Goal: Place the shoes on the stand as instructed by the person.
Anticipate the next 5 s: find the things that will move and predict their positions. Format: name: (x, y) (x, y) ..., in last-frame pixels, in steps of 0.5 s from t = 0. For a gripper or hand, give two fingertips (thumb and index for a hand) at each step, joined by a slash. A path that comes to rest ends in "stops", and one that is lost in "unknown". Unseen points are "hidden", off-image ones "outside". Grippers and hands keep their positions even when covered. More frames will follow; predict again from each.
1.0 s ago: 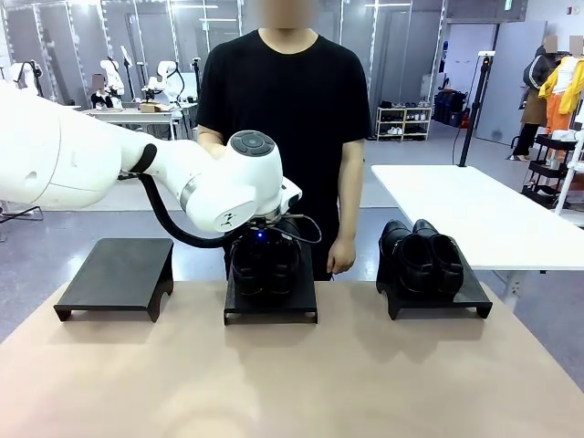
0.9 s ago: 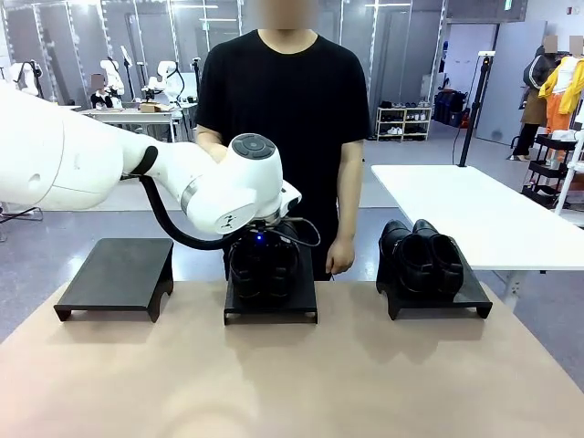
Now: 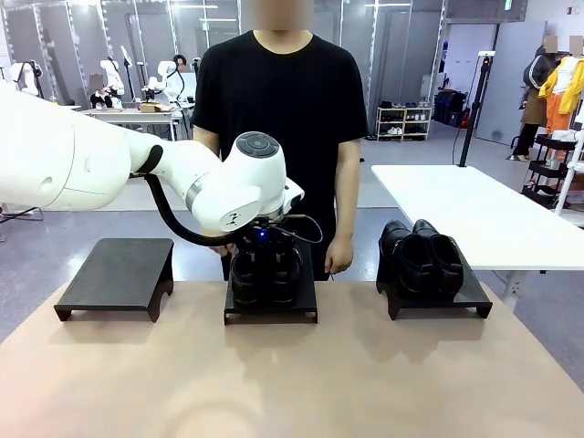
human hand on the left: (231, 250)/(224, 255) (222, 263)/(215, 265) (230, 267)/(225, 269) (226, 265)/(221, 267) (231, 263)/(227, 265) (235, 260)/(230, 263) (249, 255)/(245, 258) (266, 246)/(258, 253) (261, 248)/(255, 254) (257, 249)/(251, 255) (251, 252)/(245, 256)
human hand on the right: (327, 271)/(332, 274) (327, 270)/(333, 272) (324, 268)/(330, 270) (324, 268)/(329, 270) (324, 267)/(330, 269) (327, 266)/(333, 267) (347, 261)/(353, 263) (358, 259)/(364, 261) (355, 261)/(362, 263) (353, 263)/(360, 266) (348, 264)/(354, 266)
robot's left gripper: (279, 258)/(255, 257) (287, 255)/(251, 253) (287, 256)/(251, 254) (286, 256)/(251, 254) (287, 256)/(251, 254) (286, 232)/(247, 232) (221, 227)/(184, 239) (114, 234)/(93, 263) (3, 277)/(10, 316) outside outside

